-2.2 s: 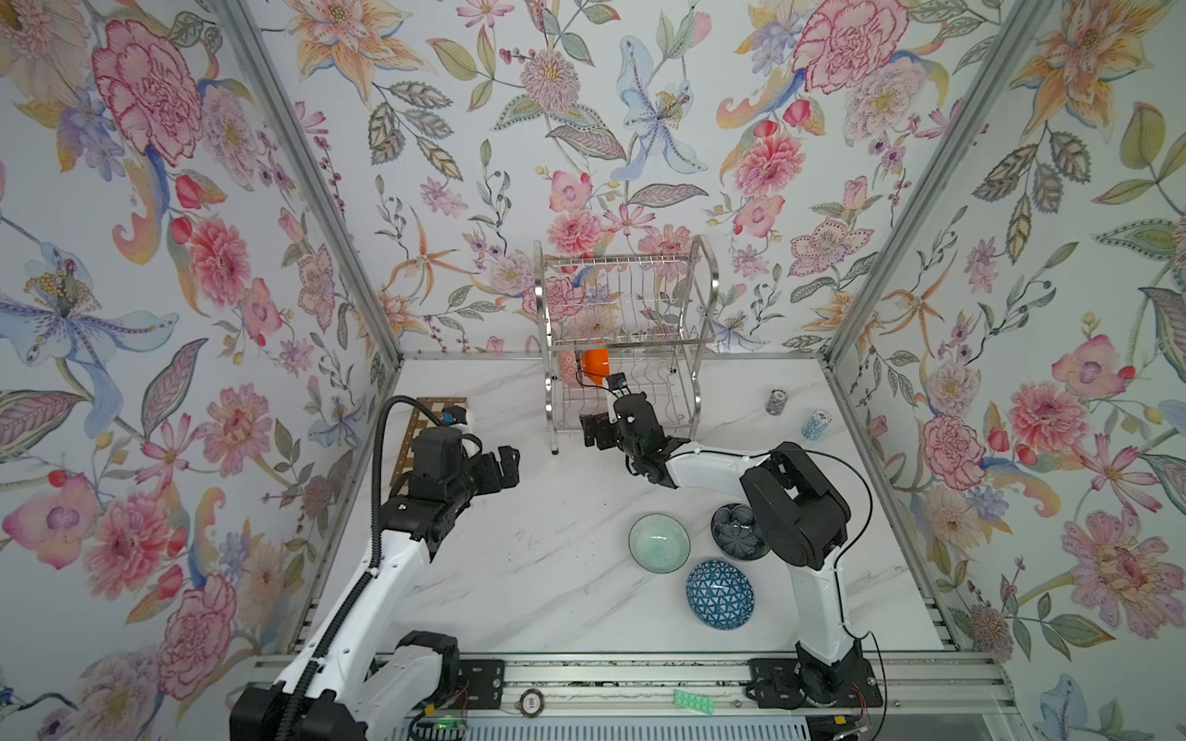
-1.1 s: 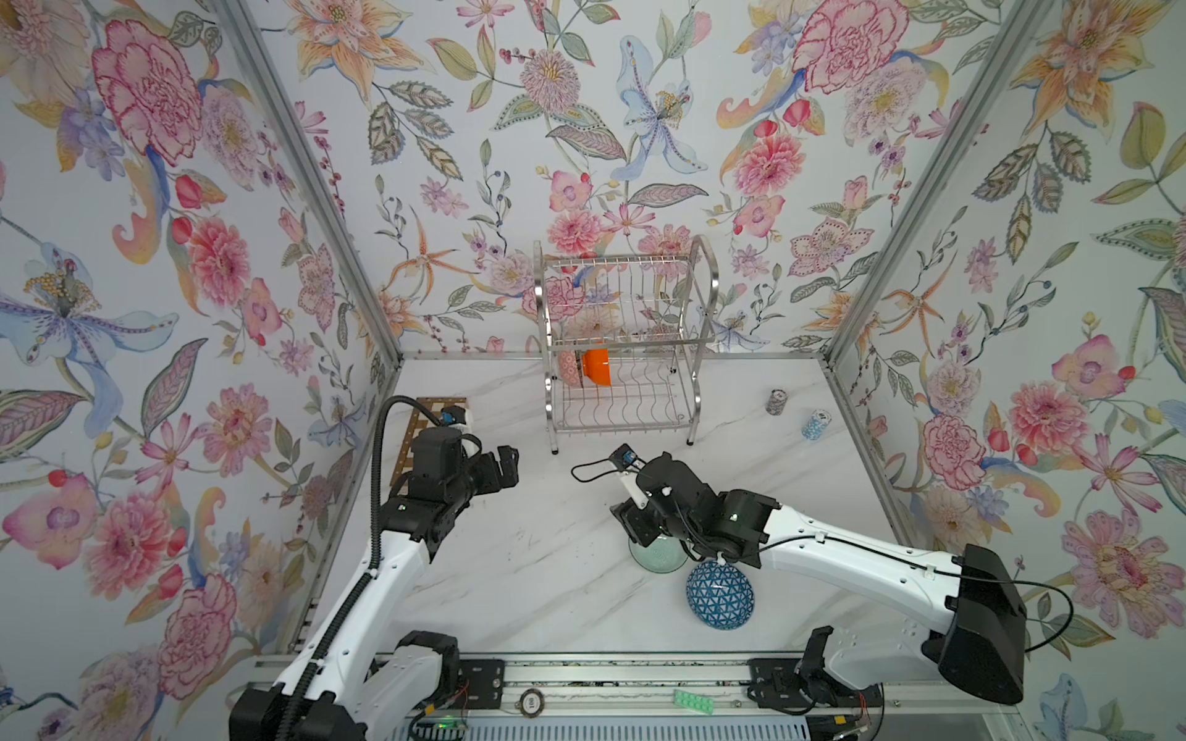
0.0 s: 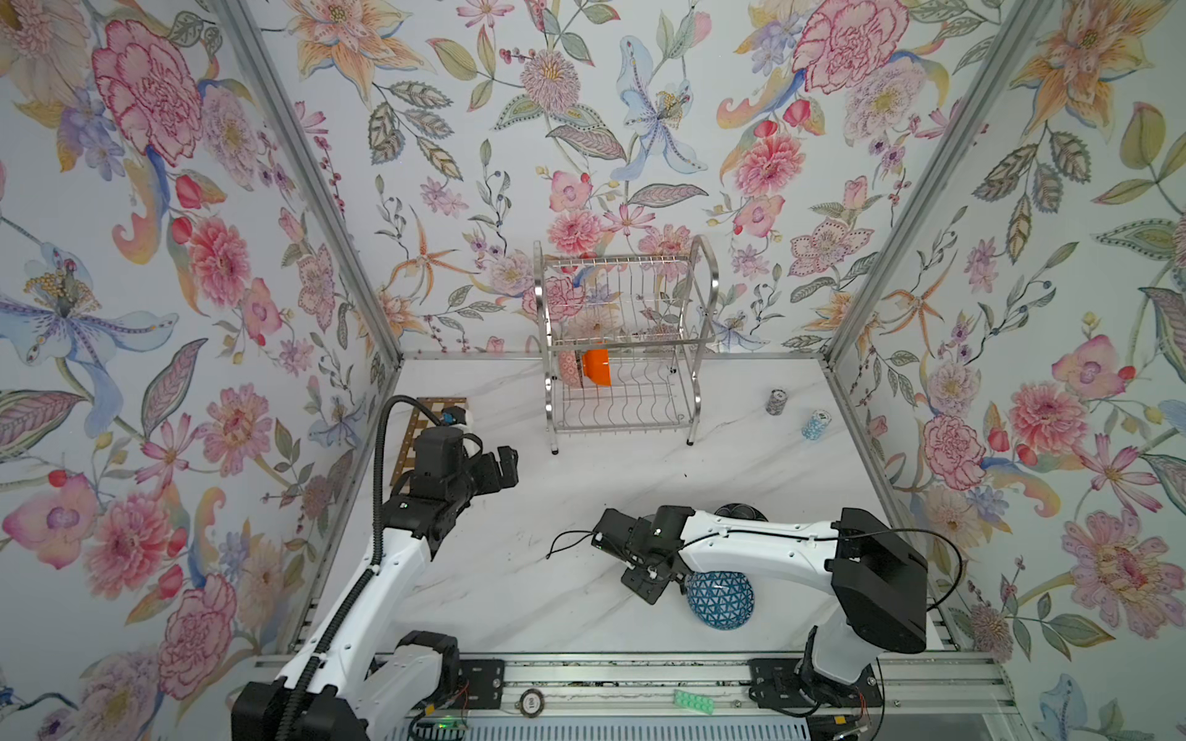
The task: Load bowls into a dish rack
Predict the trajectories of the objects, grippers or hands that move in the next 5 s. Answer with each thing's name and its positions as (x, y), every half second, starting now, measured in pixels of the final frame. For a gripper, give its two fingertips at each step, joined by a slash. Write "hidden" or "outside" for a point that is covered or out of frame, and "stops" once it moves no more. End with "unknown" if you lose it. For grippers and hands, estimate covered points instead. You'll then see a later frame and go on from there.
pale green bowl: hidden hidden (639, 498) (623, 483) (596, 457) (569, 432) (569, 416) (572, 399) stops
robot's right gripper: (644, 582)/(652, 569) (648, 574)/(649, 572) (633, 550)/(635, 548) (597, 489)/(598, 489) (581, 442)/(582, 443) (574, 412)/(574, 414) (579, 400)/(579, 401) (583, 378)/(583, 379) (586, 374)/(586, 375) (578, 382)/(578, 383) (575, 390)/(575, 391)

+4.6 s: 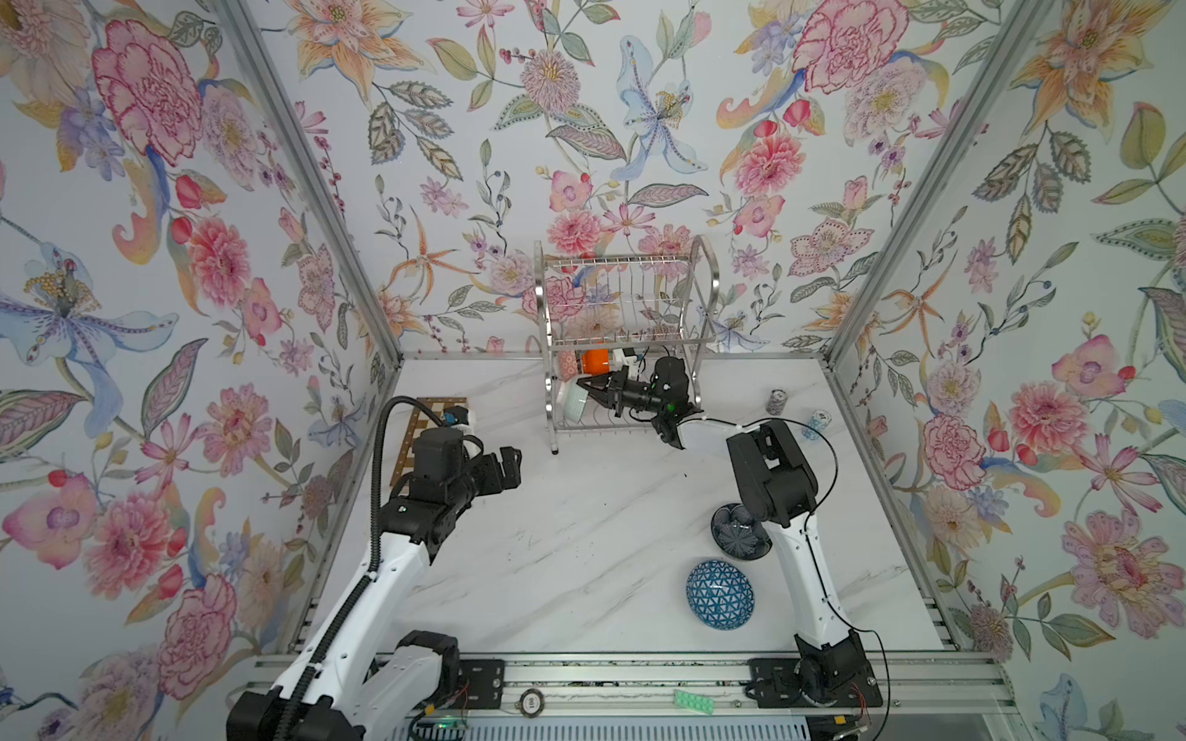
robot's right gripper: (577, 382)/(577, 383) (574, 390)/(574, 392) (565, 396)/(571, 401) (560, 403)/(575, 414) (556, 395)/(566, 408) (566, 395)/(573, 410) (575, 403)/(580, 416) (569, 424)/(575, 434) (571, 453)/(583, 458) (611, 492)/(635, 491) (662, 580)/(688, 568)

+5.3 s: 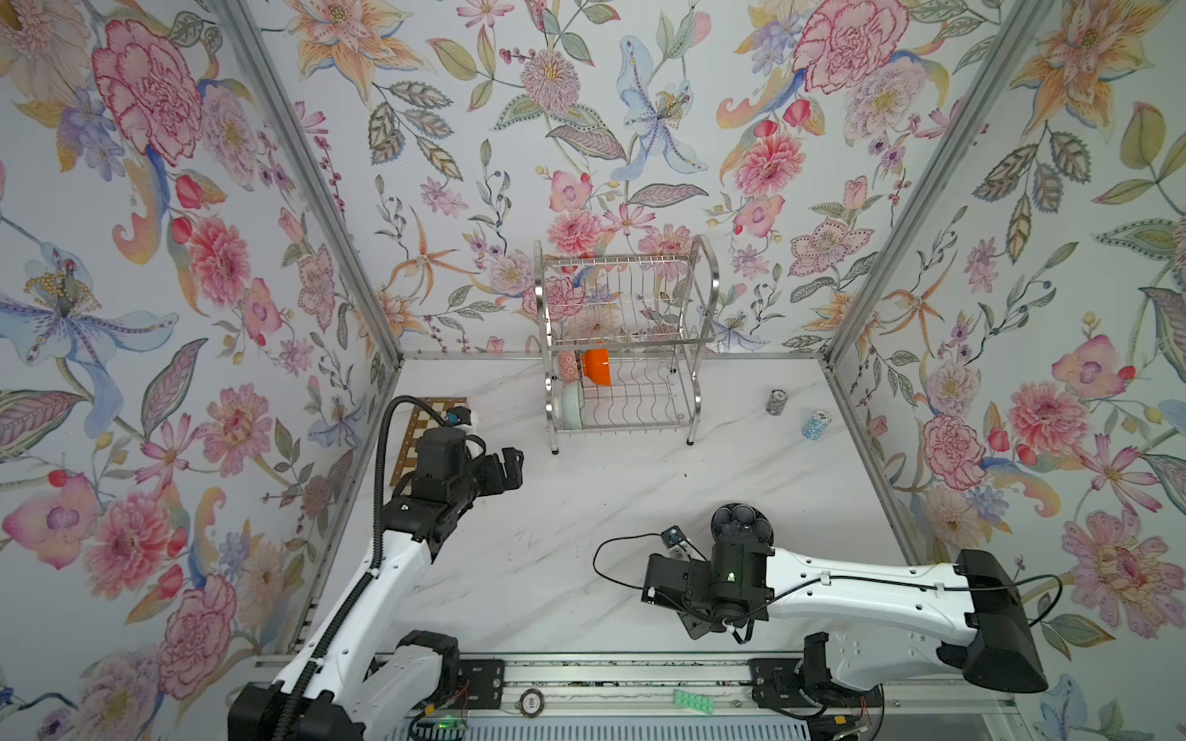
blue geometric patterned bowl: hidden hidden hidden (723, 597) hidden (658, 501) (609, 463) (598, 438) (597, 421) (597, 409) (599, 404)
robot's right gripper: (689, 610)/(714, 595) (690, 633)/(712, 618) (703, 633)/(714, 624) (703, 622)/(706, 620) (684, 580)/(686, 578) (632, 495)/(634, 495) (600, 448)/(601, 449) (598, 417)/(598, 418) (602, 399)/(602, 401) (599, 389)/(600, 391) (601, 385)/(601, 386)

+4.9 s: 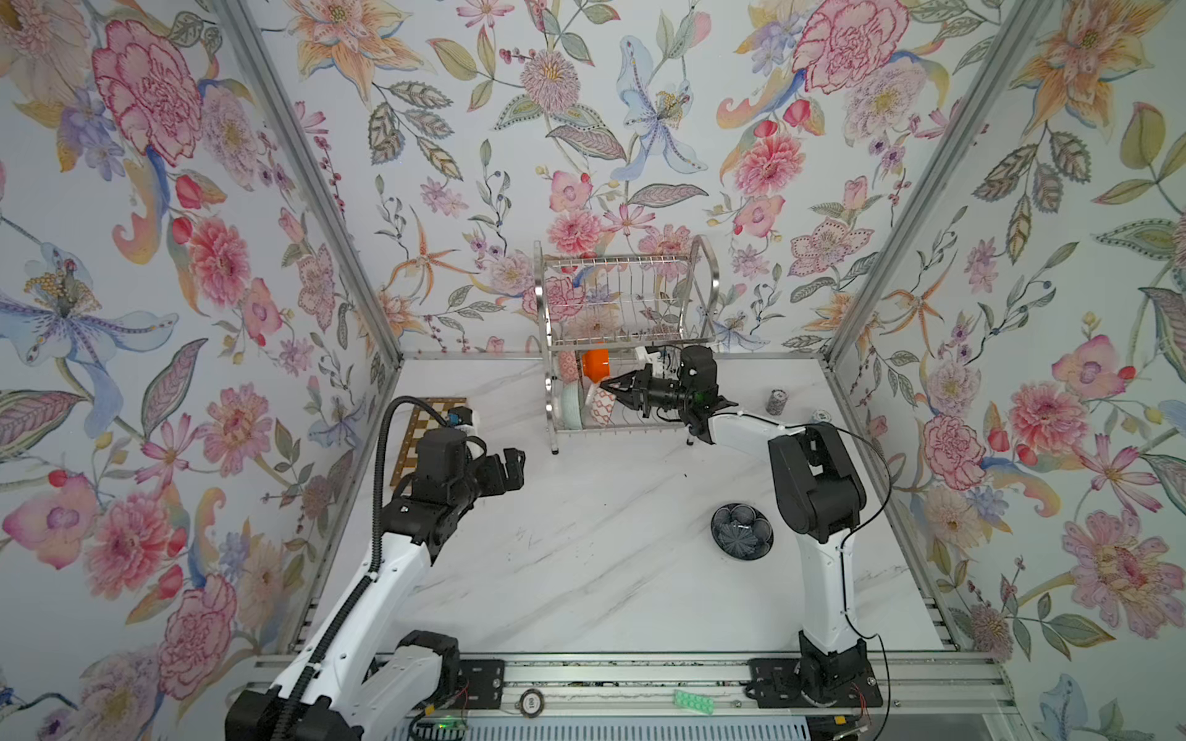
robot's right gripper: (601, 385)/(601, 386) (601, 384)/(601, 386) (598, 385)/(598, 386) (599, 387)/(601, 390) (599, 391)/(606, 400) (592, 399)/(601, 411) (591, 394)/(600, 407) (596, 393)/(605, 404) (597, 393)/(609, 404) (600, 384)/(615, 397) (608, 400)/(627, 412)

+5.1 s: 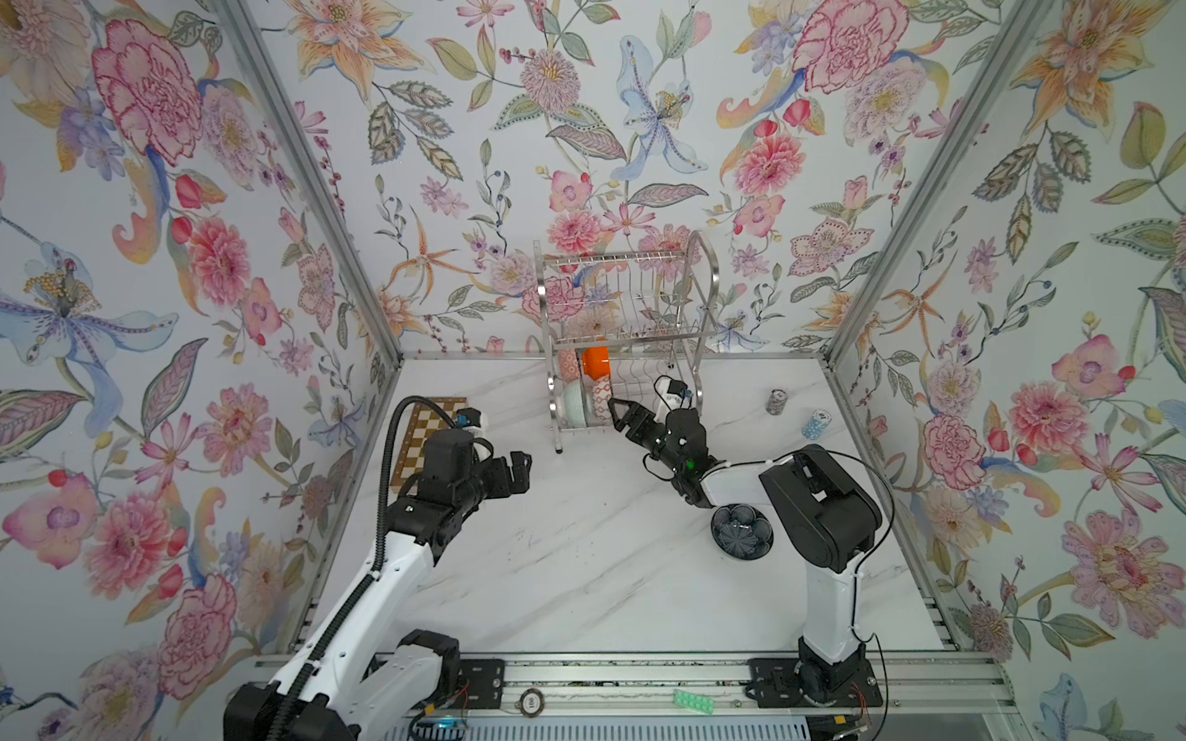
dark floral bowl: (741, 532) hidden hidden hidden hidden (741, 532) (744, 535) (738, 529) (705, 499) (671, 469) (637, 442)
robot's right gripper: (610, 401)/(630, 413) (615, 418)/(648, 424) (649, 484)/(698, 477) (697, 532)/(728, 524) (716, 550)/(737, 544) (711, 554)/(729, 548) (714, 554)/(724, 551) (719, 547)/(722, 546) (705, 510)/(708, 510) (659, 457)/(662, 457) (634, 425)/(635, 426)

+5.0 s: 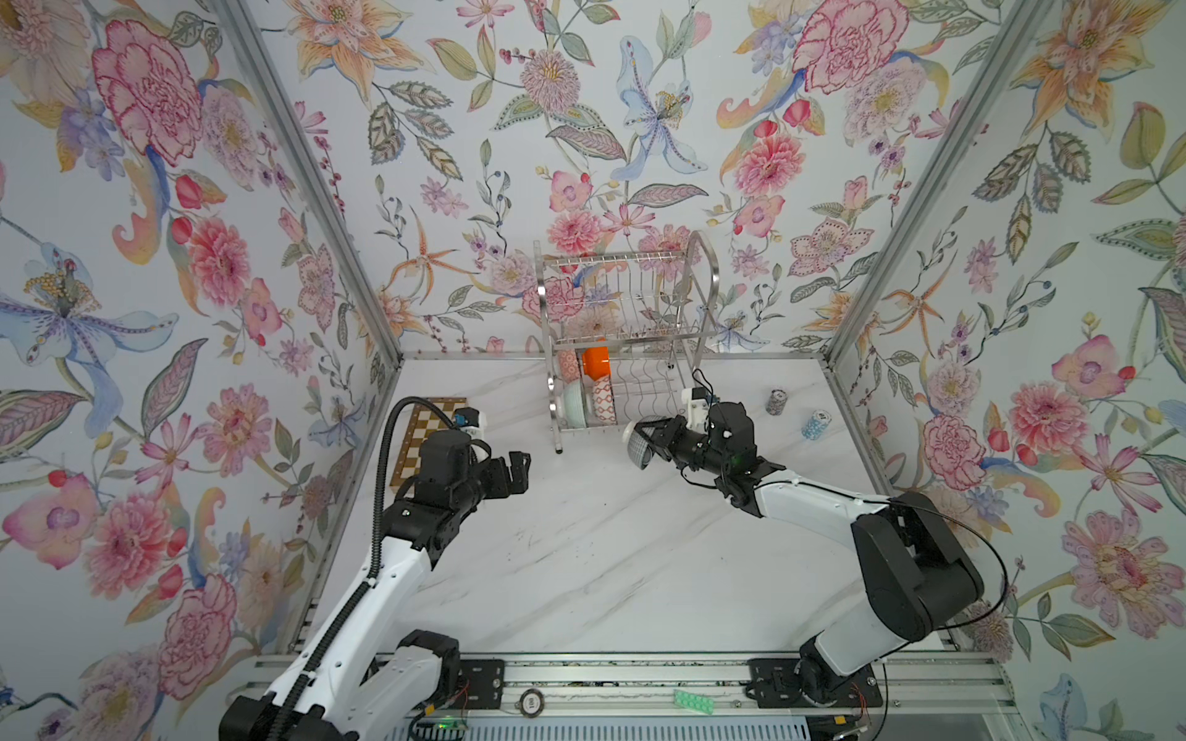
dark floral bowl: (637, 445) (625, 413) (632, 411) (628, 410) (628, 406) (629, 410) (632, 417) (638, 437) (642, 465) (643, 462) (646, 405)
robot's left gripper: (482, 461)/(529, 458) (482, 461)/(529, 458) (482, 461)/(529, 458) (482, 461)/(529, 458) (482, 461)/(529, 458) (482, 461)/(529, 458) (483, 461)/(530, 458) (484, 461)/(531, 459) (487, 462)/(533, 458) (527, 477)/(569, 473) (513, 467)/(559, 469)
robot's right gripper: (637, 426)/(637, 428) (626, 393)/(627, 395) (630, 392)/(631, 393) (625, 392)/(625, 394) (625, 387)/(625, 389) (626, 397)/(627, 398) (628, 400)/(628, 401) (634, 425)/(635, 426) (627, 460)/(628, 460) (634, 479)/(635, 478) (640, 395)/(641, 394)

